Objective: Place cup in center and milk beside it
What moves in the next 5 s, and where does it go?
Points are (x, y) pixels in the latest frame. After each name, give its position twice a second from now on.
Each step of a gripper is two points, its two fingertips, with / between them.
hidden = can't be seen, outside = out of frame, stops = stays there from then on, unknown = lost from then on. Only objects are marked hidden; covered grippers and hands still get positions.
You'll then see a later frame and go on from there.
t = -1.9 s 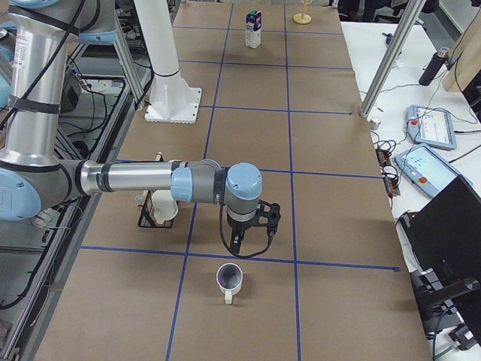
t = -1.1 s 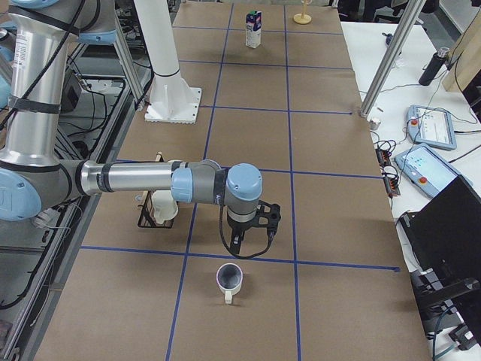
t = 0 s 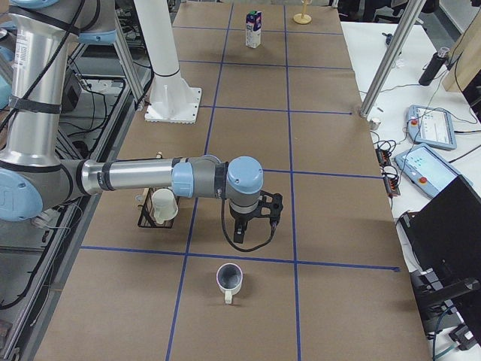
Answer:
white mug with dark interior: (229, 281) (229, 281) (229, 281) (229, 281) (229, 281) (229, 281) (229, 281) (229, 281) (229, 281) (234, 274) (250, 249)
robot's right gripper: (245, 211)/(241, 237) (243, 213)/(239, 239) (236, 231)/(234, 258) (227, 264)/(228, 292) (225, 268)/(217, 295) (222, 274)/(208, 299) (223, 276)/(208, 301) (228, 280)/(212, 304) (229, 286)/(213, 309) (230, 286)/(223, 296) (242, 266)/(241, 267)

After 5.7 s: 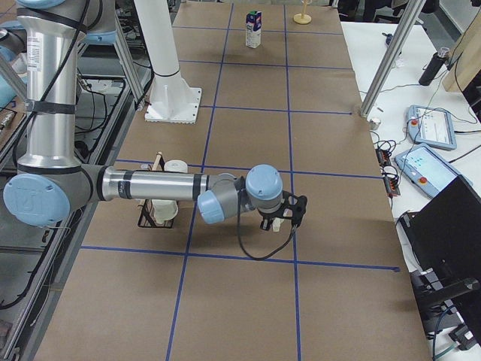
white mug with dark interior: (274, 212) (280, 174) (285, 136) (288, 108) (285, 107) stops
robot's left gripper: outside outside outside outside outside outside outside outside outside outside (262, 1)/(256, 8)
robot's right gripper: (273, 216)/(273, 217) (300, 146)/(300, 147) (295, 114)/(295, 115) (290, 106)/(290, 107) (287, 105)/(287, 106) (284, 105)/(284, 105) (286, 103)/(286, 105) (289, 90)/(291, 103) (294, 99)/(295, 114) (299, 121)/(300, 138) (296, 136)/(298, 154)

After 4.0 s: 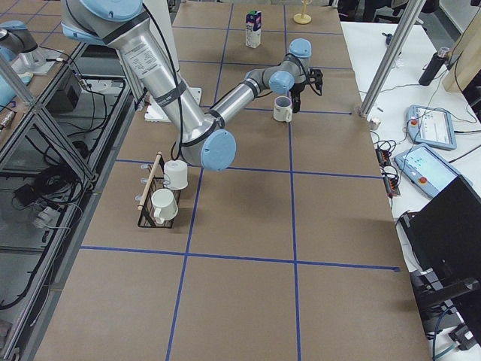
blue and white milk carton: (253, 29) (253, 29) (253, 29) (253, 29) (253, 29) (253, 29) (253, 29) (254, 30) (257, 32) (270, 48) (283, 65)
robot's left gripper: outside outside outside/(257, 6) (260, 7)/(255, 14) (259, 9)/(254, 15) (258, 11)/(253, 18) (258, 13)/(252, 19) (256, 16)/(253, 20) (261, 16)/(258, 19) (281, 20)/(280, 24) (290, 45)/(291, 49)
robot's right gripper: (293, 97)/(295, 113) (299, 119)/(300, 136) (296, 135)/(298, 154) (295, 138)/(297, 156) (294, 138)/(296, 157) (294, 139)/(296, 157) (293, 139)/(296, 157) (293, 139)/(296, 157) (293, 138)/(295, 156) (292, 140)/(294, 158) (291, 146)/(292, 164)

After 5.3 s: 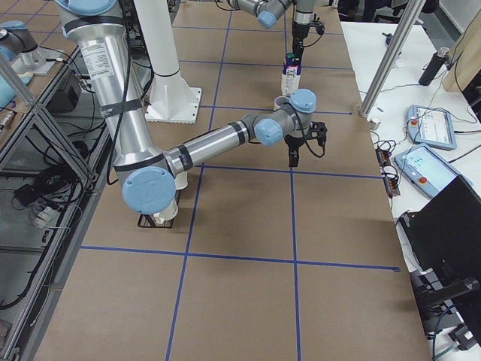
blue and white milk carton: (291, 75) (285, 84) (285, 87) stops
robot's left gripper: (294, 59)/(295, 63) (288, 70)/(289, 74) (286, 72)/(288, 77) (284, 69)/(287, 79) (286, 48)/(288, 57) (278, 20)/(278, 28) outside/(273, 8) outside stops
robot's right gripper: (291, 147)/(292, 166) (290, 149)/(291, 168) (290, 149)/(291, 168) (290, 148)/(291, 167) (291, 147)/(293, 166) (298, 164)/(298, 184) (307, 188)/(307, 210) (302, 212)/(299, 236) (294, 218)/(290, 243) (286, 219)/(281, 245) (283, 222)/(278, 247)

